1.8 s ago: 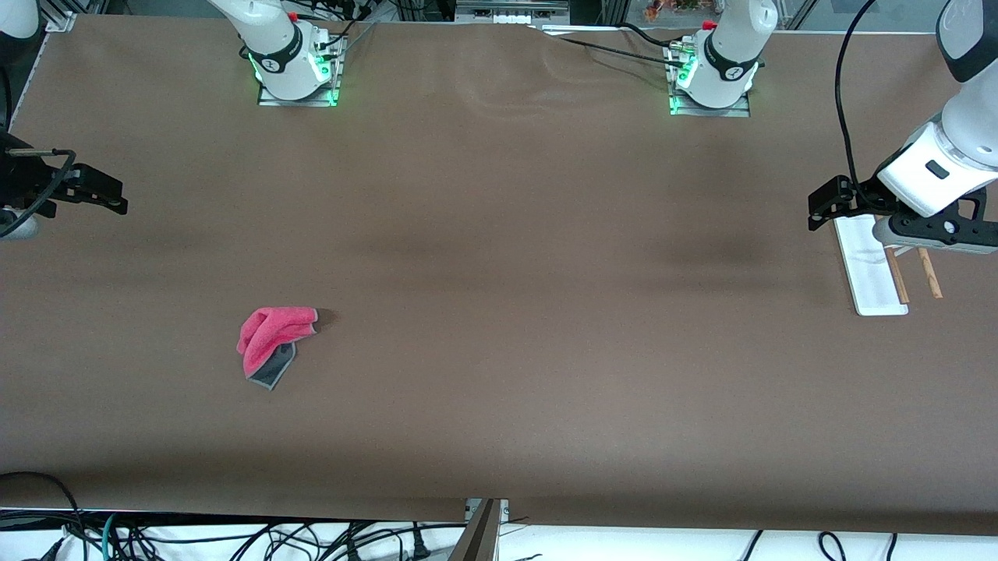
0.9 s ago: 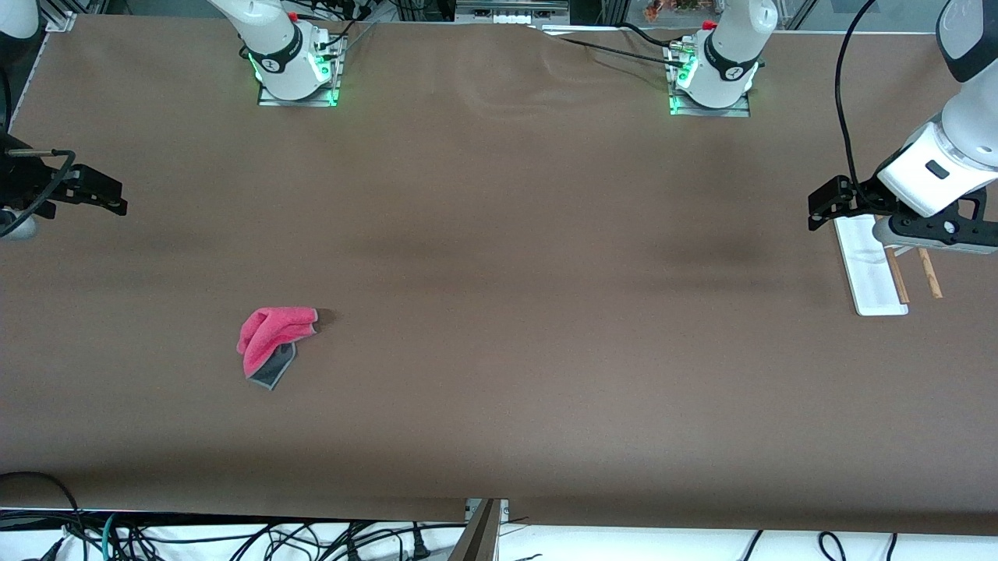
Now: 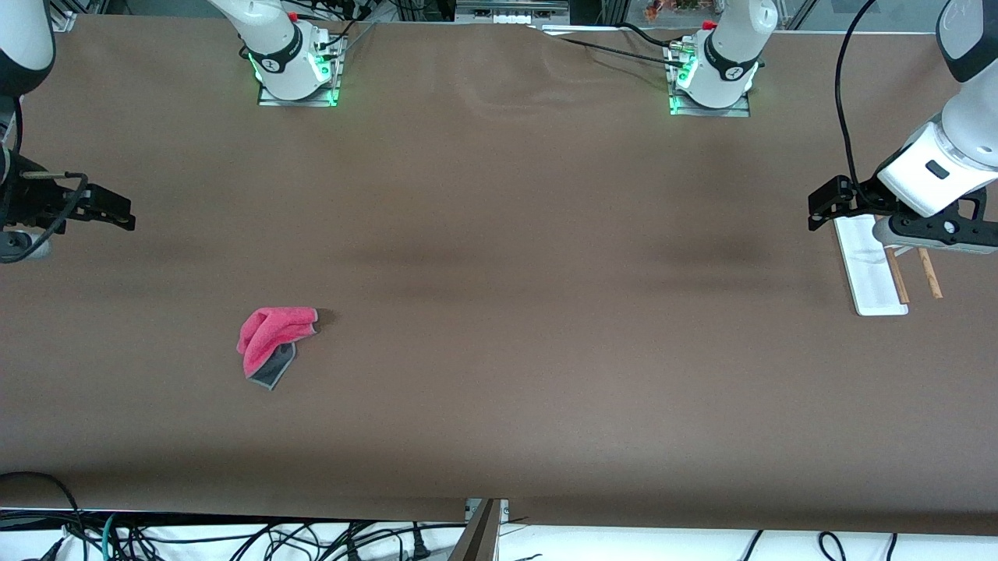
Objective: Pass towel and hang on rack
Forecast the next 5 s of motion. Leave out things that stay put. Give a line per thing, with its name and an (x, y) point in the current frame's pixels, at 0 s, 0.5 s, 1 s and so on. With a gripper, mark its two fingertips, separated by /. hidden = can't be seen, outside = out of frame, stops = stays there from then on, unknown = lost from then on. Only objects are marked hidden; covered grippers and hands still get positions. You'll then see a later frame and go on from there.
robot's right gripper: (66, 227)/(130, 225) (81, 257)/(141, 256) (124, 310)/(178, 308) (183, 360)/(230, 356) (211, 379)/(255, 376) (236, 376)/(278, 375) (236, 377)/(275, 377) (251, 379)/(260, 379) (254, 372)/(255, 372) (230, 348)/(231, 348) (258, 330)/(259, 330)

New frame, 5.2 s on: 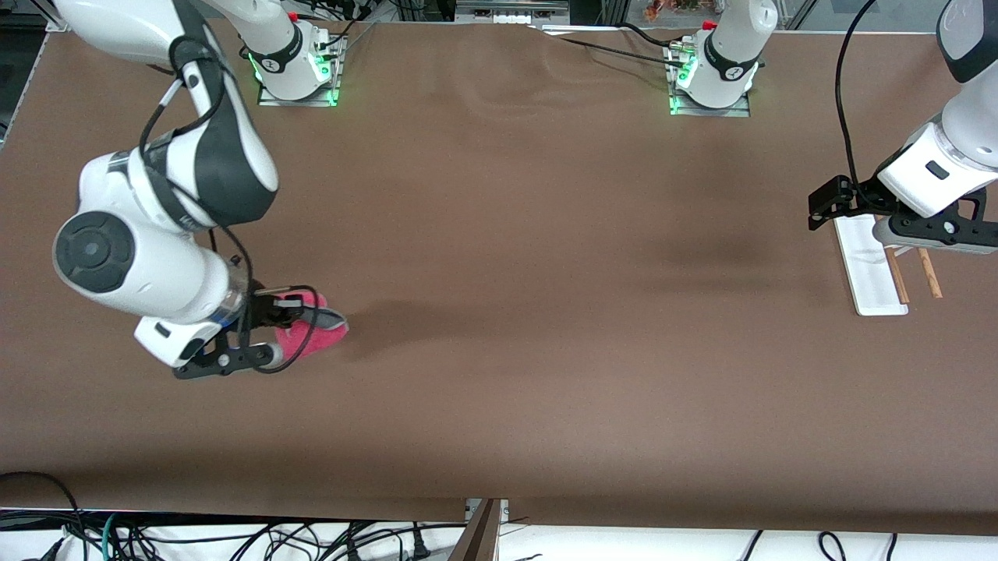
pink and grey towel: (310, 327) (386, 306) (445, 289) (503, 273) (537, 260) (537, 261) (536, 262) (536, 262) (536, 263) (546, 269) (562, 279)
robot's left gripper: (812, 224)/(874, 232) (795, 214)/(852, 223) (702, 249)/(747, 266) (649, 256)/(682, 288) (604, 258)/(623, 300) (574, 229)/(589, 272) (564, 226)/(581, 266) (554, 242)/(564, 262) (559, 254)/(560, 254) stops
robot's right gripper: (285, 322)/(286, 322) (362, 302)/(363, 302) (449, 281)/(450, 281) (519, 257)/(520, 257) (548, 242)/(549, 242) (549, 243)/(550, 243) (548, 243)/(549, 243) (549, 244)/(550, 244) (549, 245)/(550, 245) (543, 248)/(553, 245) (517, 255)/(566, 240)

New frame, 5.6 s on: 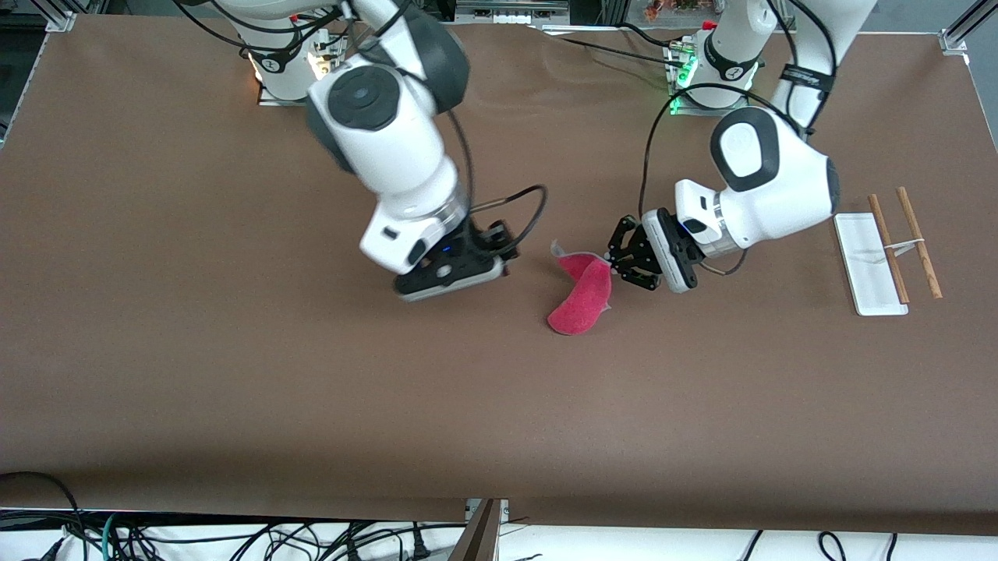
pink and grey towel: (582, 291) (680, 279) (779, 268) (848, 259) (873, 257) (897, 255) (904, 255) (898, 257) stops
robot's left gripper: (596, 268)/(596, 269) (647, 254)/(647, 255) (790, 232)/(791, 233) (927, 215)/(928, 216) (985, 200)/(985, 200) outside (991, 249)/(992, 249) (985, 256)/(986, 257) (980, 251)/outside (991, 249)/outside (920, 244)/(979, 269)
robot's right gripper: (447, 287)/(503, 273) (326, 325)/(388, 316) (193, 335)/(262, 325) (69, 301)/(141, 292) (74, 250)/(140, 242) (46, 229)/(114, 222) (47, 210)/(116, 204) (55, 206)/(123, 202) (62, 209)/(129, 205) stops

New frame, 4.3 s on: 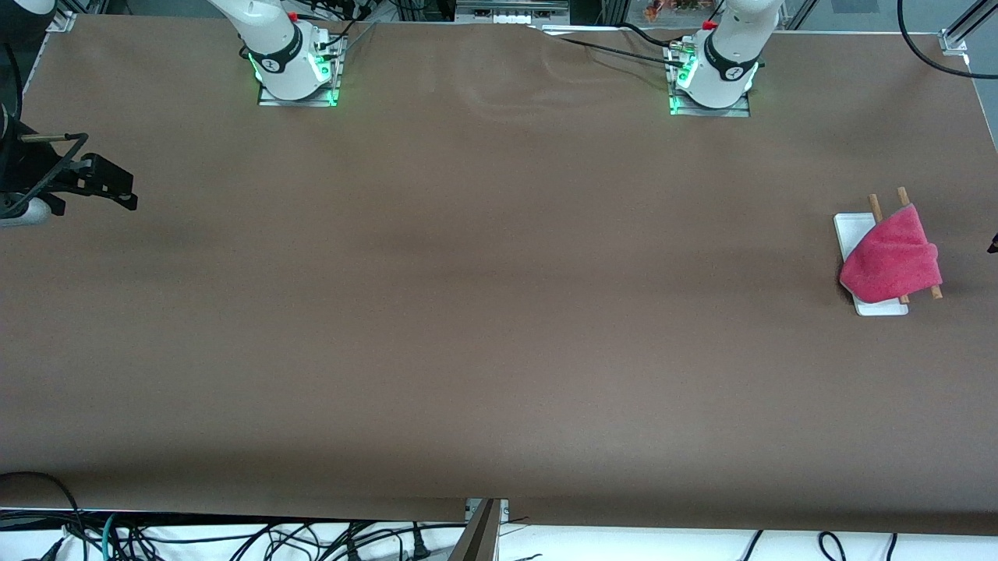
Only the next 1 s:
robot's left gripper: (992, 250)/outside (959, 247)/outside (878, 239)/(940, 258)

